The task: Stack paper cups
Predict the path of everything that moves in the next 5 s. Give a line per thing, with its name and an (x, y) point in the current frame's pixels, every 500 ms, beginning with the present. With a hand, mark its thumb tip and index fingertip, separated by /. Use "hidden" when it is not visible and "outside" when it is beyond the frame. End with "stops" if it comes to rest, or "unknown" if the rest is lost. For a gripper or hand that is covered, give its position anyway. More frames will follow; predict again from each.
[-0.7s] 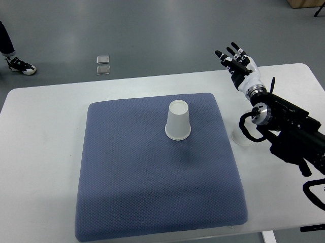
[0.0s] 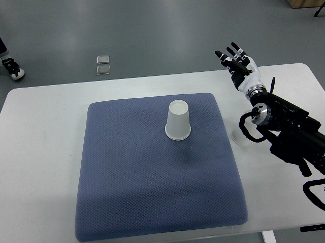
white paper cup: (246, 129) (246, 129) (246, 129) (246, 129) (246, 129) (246, 129) (246, 129) (246, 129) (246, 129) (246, 129) (245, 115)
black and white robot hand: (216, 52)/(233, 43) (217, 52)/(233, 43) (224, 50)/(239, 37) (237, 45)/(250, 24) (249, 46)/(256, 16) (261, 84)/(247, 51) (266, 115)/(239, 89) (263, 128)/(234, 106) (261, 134)/(232, 114) (256, 133)/(235, 121) (252, 118)/(235, 108)

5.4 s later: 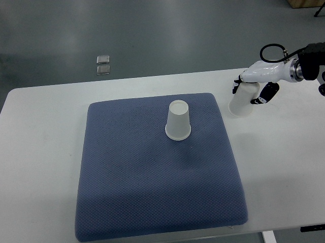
white paper cup: (243, 99) (221, 72) (193, 84) (180, 94) (177, 96) (174, 101) (175, 107) (178, 117) stops
black and white robot hand: (251, 102)/(233, 93) (229, 74)/(209, 67) (202, 85)/(180, 80) (188, 94)/(165, 91) (185, 97)/(163, 94) (183, 102)/(158, 97) (186, 98)/(157, 87) (192, 88)/(160, 71) (201, 58)/(192, 25) (229, 60)/(239, 40) (248, 53)/(260, 46)

